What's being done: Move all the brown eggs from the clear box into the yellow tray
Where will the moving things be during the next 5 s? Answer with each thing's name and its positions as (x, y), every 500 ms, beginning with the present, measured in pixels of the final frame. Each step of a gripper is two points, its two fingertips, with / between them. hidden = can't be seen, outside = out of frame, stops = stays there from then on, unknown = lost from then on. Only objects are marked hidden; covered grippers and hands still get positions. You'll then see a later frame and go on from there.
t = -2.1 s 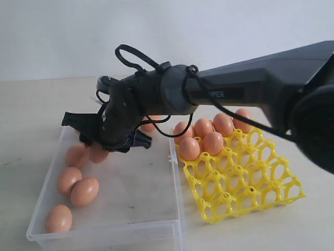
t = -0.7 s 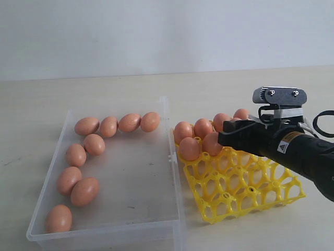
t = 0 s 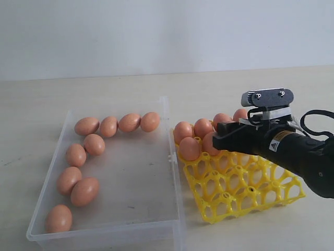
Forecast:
brown egg: (230, 132) (233, 140) stops
brown egg: (85, 191) (85, 191) (85, 191) (81, 195) (80, 197) (94, 156) (198, 92) (266, 108) (262, 124) stops
robot's right gripper: (218, 128)/(242, 124) (176, 118)/(180, 117) (79, 161)/(112, 175) (64, 178)/(97, 192) (67, 189)/(97, 201) (80, 148)/(106, 153) (183, 97)/(206, 95) (250, 111)/(274, 111) (245, 131)/(268, 130) (250, 121)/(273, 121) (247, 129)/(269, 128)

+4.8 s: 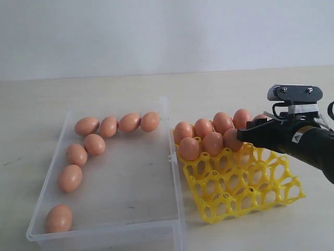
brown egg: (261, 125) hidden (254, 135) (254, 135) (254, 135) (254, 135) hidden (254, 135) hidden (254, 135) (254, 135)
brown egg: (70, 178) (70, 178) (70, 178) (70, 178) (70, 178) (70, 178) (70, 179) (76, 150) (170, 140) (197, 150) (197, 153)
robot's right gripper: (248, 126)/(271, 126) (242, 129)/(272, 128) (262, 71)/(265, 71) (81, 184)/(110, 174) (50, 169)/(83, 167) (58, 164)/(88, 167) (57, 173)/(86, 176) (55, 171)/(81, 172) (170, 140)/(193, 133) (186, 162)/(208, 154) (186, 160)/(207, 153)

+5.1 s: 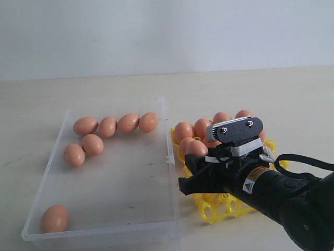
brown egg: (197, 153) (198, 165) stops
brown egg: (55, 220) (55, 220) (55, 220) (55, 220) (55, 220) (56, 220) (55, 220) (55, 220) (56, 221) (76, 175) (150, 113)
robot's right gripper: (186, 160)/(207, 153) (187, 131)/(188, 131) (77, 198)/(98, 193) (40, 208)/(76, 205) (39, 222)/(75, 218) (40, 217)/(70, 214) (40, 221)/(70, 216) (40, 221)/(69, 217) (40, 225)/(70, 221) (49, 186)/(77, 181) (142, 107)/(166, 101)

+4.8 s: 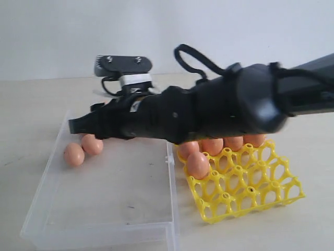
brown egg: (104, 111) (219, 115) (221, 132) (223, 149) (222, 156) stops
brown egg: (92, 144) (92, 144) (92, 144) (92, 144) (92, 144) (92, 144) (92, 144) (92, 142) (92, 140) (85, 105) hidden
robot's right gripper: (90, 121)/(116, 117) (207, 124)/(231, 118) (219, 147)/(242, 142) (213, 156)/(235, 153) (212, 131)/(237, 123) (153, 115)/(153, 114) (83, 137)/(105, 125) (77, 140)/(99, 130) (83, 148)/(103, 138) (68, 105)/(90, 95) (142, 75)/(166, 64)

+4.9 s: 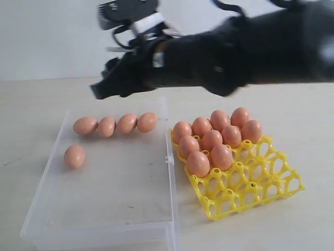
brown egg: hidden hidden (248, 140) (245, 148) (244, 153) (245, 153) (245, 153) hidden hidden hidden (245, 153)
brown egg: (74, 157) (74, 157) (74, 157) (74, 157) (74, 157) (74, 157) (74, 157) (74, 157) (115, 131) (156, 105) (206, 90)
robot's right gripper: (109, 75)/(133, 64) (243, 121)/(269, 116) (236, 144)/(260, 140) (233, 145)/(262, 139) (242, 104)/(243, 104) (111, 147)/(125, 141) (63, 150)/(91, 145) (63, 156)/(90, 151) (65, 159)/(88, 155) (72, 118)/(95, 112) (209, 99)/(232, 94)

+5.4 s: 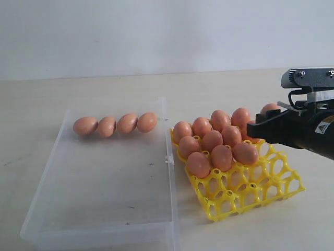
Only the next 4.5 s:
brown egg: (271, 114) (265, 125) (264, 132) (265, 148) (265, 148) (265, 148) (265, 148) (265, 148) (269, 150) (269, 150)
brown egg: (147, 122) (147, 122) (147, 122) (147, 122) (147, 122) (147, 122) (147, 122) (147, 122) (146, 120) (137, 113)
clear plastic box: (109, 177) (109, 177) (109, 177) (109, 177) (109, 177) (109, 177) (109, 177) (109, 177) (115, 175) (114, 172)
robot's right gripper: (256, 120)/(280, 118) (251, 130)/(274, 128) (250, 136)/(273, 134) (249, 132)/(279, 130) (196, 82)/(196, 82) (99, 108)/(130, 114) (127, 111)/(154, 118) (135, 112)/(158, 124) (139, 115)/(159, 127) (128, 105)/(147, 115)

